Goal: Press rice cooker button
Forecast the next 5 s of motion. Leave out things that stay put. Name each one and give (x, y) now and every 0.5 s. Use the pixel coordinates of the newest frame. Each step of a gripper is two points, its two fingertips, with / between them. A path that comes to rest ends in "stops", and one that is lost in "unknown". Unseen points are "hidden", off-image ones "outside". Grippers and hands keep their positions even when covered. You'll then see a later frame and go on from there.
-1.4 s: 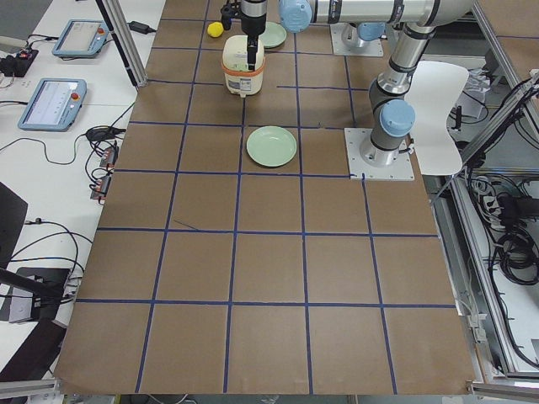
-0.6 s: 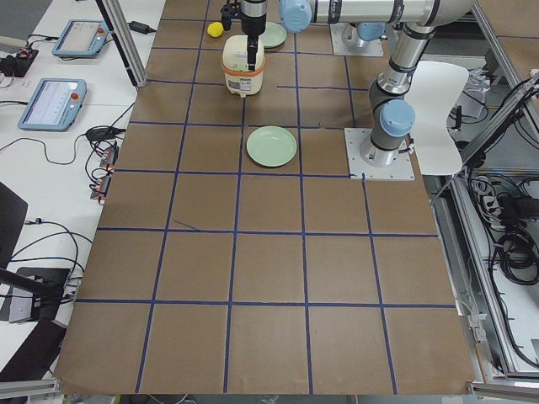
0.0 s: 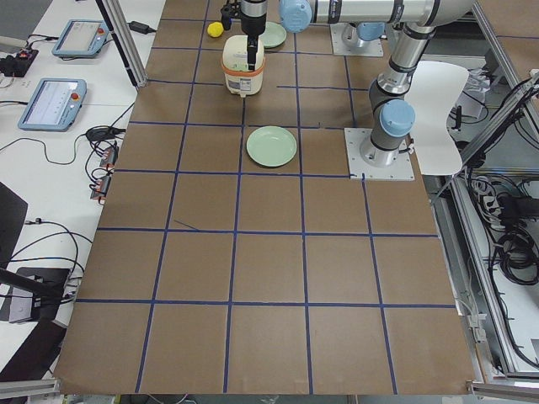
left gripper: outside outside outside outside outside outside outside outside (242, 18)/(242, 16) (241, 26)/(241, 24) (241, 33)/(241, 31)

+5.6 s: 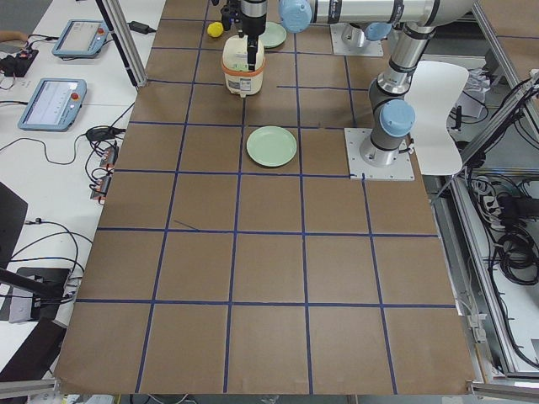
left gripper: (241, 38)/(241, 36) (241, 39)/(241, 37) (241, 40)/(241, 38) (241, 39)/(241, 37) (241, 38)/(241, 36) (241, 37)/(241, 35) (241, 38)/(241, 36) (241, 38)/(241, 37) (242, 34)/(242, 33) (242, 24)/(242, 23) (242, 19)/(242, 18)

